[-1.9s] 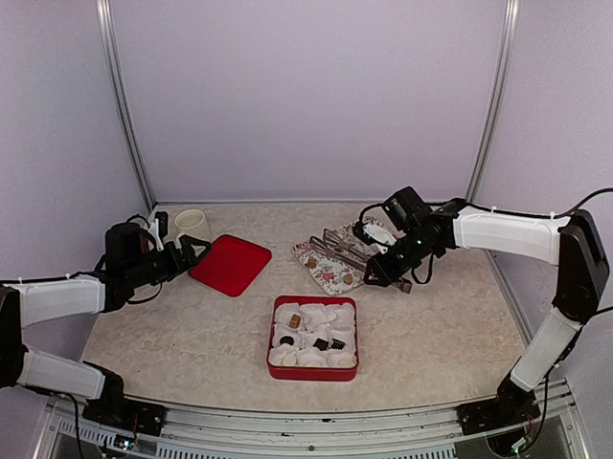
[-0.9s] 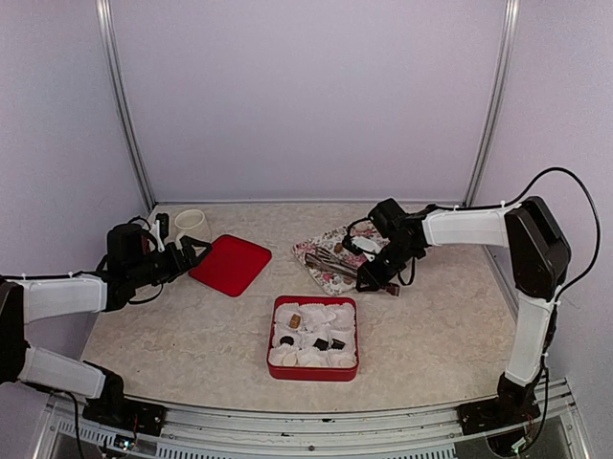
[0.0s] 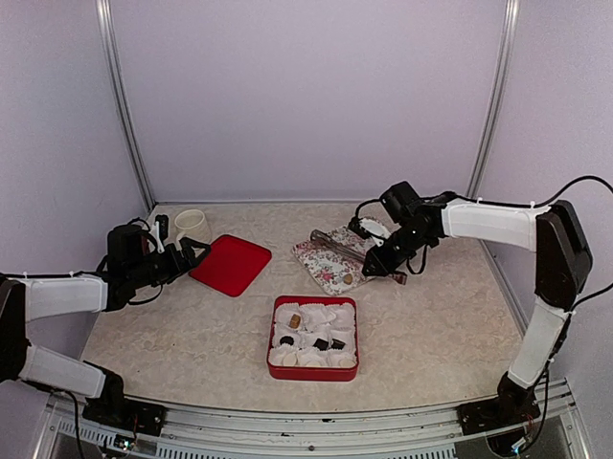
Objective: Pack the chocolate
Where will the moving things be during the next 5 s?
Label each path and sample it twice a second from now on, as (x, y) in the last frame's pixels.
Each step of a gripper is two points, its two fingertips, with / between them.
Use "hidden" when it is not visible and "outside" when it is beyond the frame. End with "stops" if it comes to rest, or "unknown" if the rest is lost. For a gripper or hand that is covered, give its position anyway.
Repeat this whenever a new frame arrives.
metal tongs: (355, 255) (362, 261) (368, 301) (363, 307) (358, 312) (354, 299) (363, 265) (376, 271) (380, 286) (382, 288) (384, 288)
light brown chocolate: (317, 239) (314, 241) (320, 289) (319, 303) (318, 316) stops
robot's right gripper: (365, 273)/(369, 270) (376, 283)/(380, 279) (382, 322)/(386, 317) (379, 331)/(383, 326) (374, 333)/(381, 325) (372, 325)/(378, 317) (373, 278)/(382, 271) (392, 301)/(402, 295) (390, 309)/(401, 302) (390, 311)/(399, 305) (395, 305)/(401, 302)

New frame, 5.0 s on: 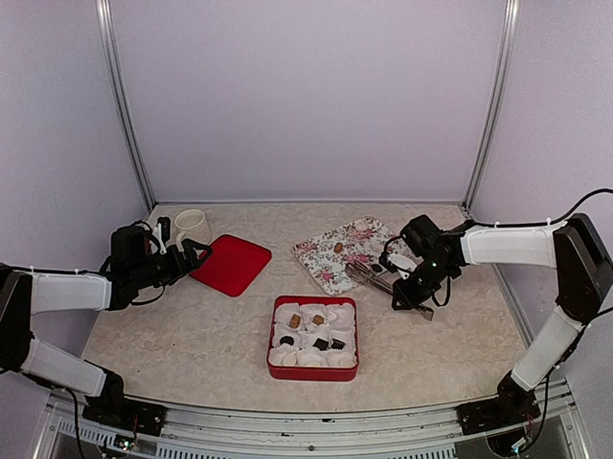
metal tongs: (384, 288) (384, 291) (385, 295) (385, 301) (386, 309) (386, 317) (384, 317) (380, 286) (393, 267) (415, 282) (416, 277)
round tan chocolate: (352, 273) (347, 276) (341, 279) (338, 285) (340, 296) (342, 307) (341, 314) stops
robot's right gripper: (395, 306)/(401, 303) (394, 291)/(399, 288) (394, 299)/(399, 296) (400, 327)/(405, 323) (400, 335)/(406, 330) (398, 338)/(406, 331) (397, 339)/(406, 331) (393, 319)/(403, 311) (395, 276)/(406, 271) (417, 303)/(427, 301) (415, 298)/(426, 296)

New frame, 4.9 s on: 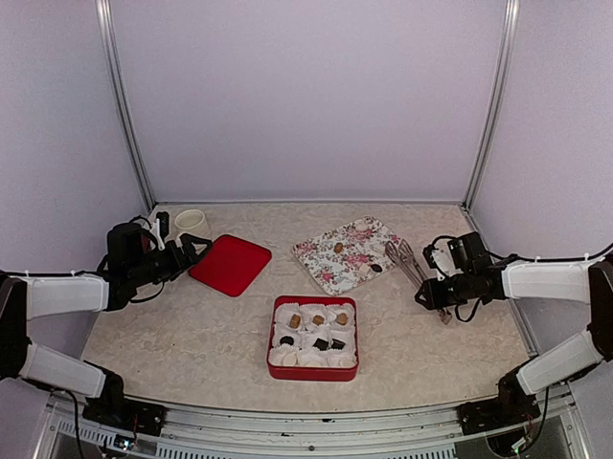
red square lid: (230, 265) (230, 265) (230, 265) (230, 265) (230, 265) (230, 265) (227, 268) (229, 258) (255, 216) (298, 269) (318, 323)
robot's left gripper: (193, 258)/(211, 244) (192, 257)/(211, 243) (192, 257)/(211, 243) (190, 249)/(212, 236) (228, 252)/(251, 252) (240, 273)/(253, 276) (255, 278)/(257, 279) (255, 269)/(256, 269) (267, 214)/(267, 214) (292, 275)/(292, 276) (297, 349)/(297, 349)
robot's right gripper: (417, 297)/(428, 295) (414, 295)/(428, 291) (409, 303)/(430, 296) (403, 281)/(432, 273) (402, 237)/(429, 228) (398, 259)/(420, 250) (396, 260)/(417, 252) (393, 267)/(412, 259) (396, 258)/(408, 243) (401, 253)/(403, 208) (402, 322)/(388, 269)

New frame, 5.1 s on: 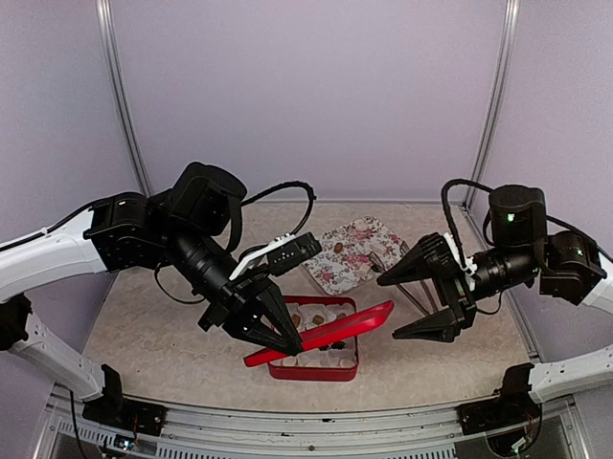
red square lid: (321, 334) (321, 341) (320, 322) (324, 282) (314, 296) (308, 316) (310, 324) (314, 327) (317, 330) stops
robot's left gripper: (299, 350)/(299, 351) (295, 357)/(294, 357) (269, 246)/(257, 272) (235, 257)/(256, 268) (229, 288)/(255, 290) (232, 299)/(256, 301) (249, 319)/(266, 321) (270, 328)/(281, 330) (274, 329)/(285, 332) (279, 327)/(292, 331) (280, 327)/(295, 331)
robot's right gripper: (394, 335)/(379, 283) (373, 334)/(368, 315) (365, 326)/(364, 319) (354, 289)/(355, 286) (336, 292)/(338, 292) (330, 311)/(331, 313) (338, 319)/(339, 321) (348, 315)/(351, 320) (359, 317)/(373, 327) (359, 334)/(372, 340) (358, 331)/(365, 334)

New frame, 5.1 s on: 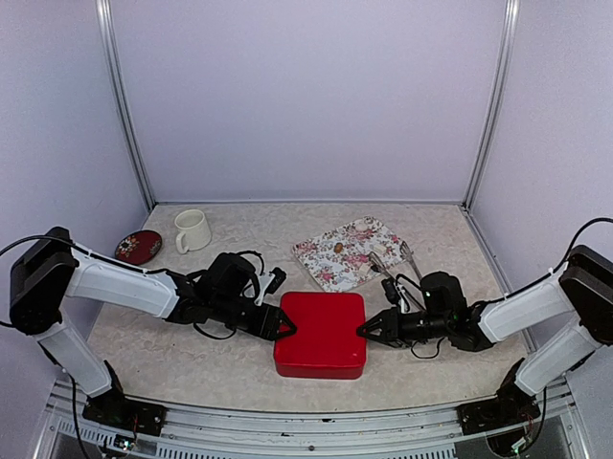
robot's left gripper: (280, 327)/(295, 331) (273, 321)/(292, 325) (268, 299)/(291, 301) (280, 299)/(291, 299) (279, 308)/(286, 308) (265, 339)/(277, 340) (249, 317)/(266, 314) (267, 309)/(285, 305) (277, 345)/(289, 345) (250, 314)/(270, 308) (272, 346)/(289, 339)
robot's right gripper: (359, 332)/(364, 335) (355, 328)/(363, 331) (360, 306)/(373, 311) (345, 292)/(349, 293) (331, 284)/(333, 284) (291, 293)/(295, 290) (297, 292)/(312, 283) (352, 324)/(369, 322) (337, 312)/(351, 310) (330, 311)/(343, 306) (326, 313)/(341, 306)

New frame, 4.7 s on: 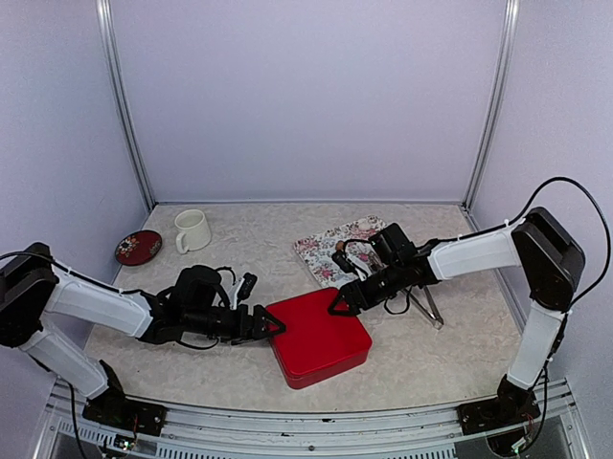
robot's left gripper: (265, 333)/(284, 327) (271, 347)/(290, 337) (267, 332)/(281, 322) (270, 327)/(279, 320) (269, 323)/(279, 318) (272, 315)/(280, 311) (277, 313)/(281, 311) (268, 310)/(276, 309) (276, 268)/(279, 268) (280, 295)/(281, 295) (277, 288)/(278, 288)
robot's right gripper: (329, 312)/(342, 307) (324, 312)/(340, 305) (321, 317)/(340, 306) (321, 317)/(343, 306) (318, 318)/(345, 303) (323, 299)/(349, 282) (331, 315)/(357, 298) (339, 289)/(359, 275) (321, 310)/(326, 305) (315, 312)/(319, 308) (313, 313)/(318, 309)

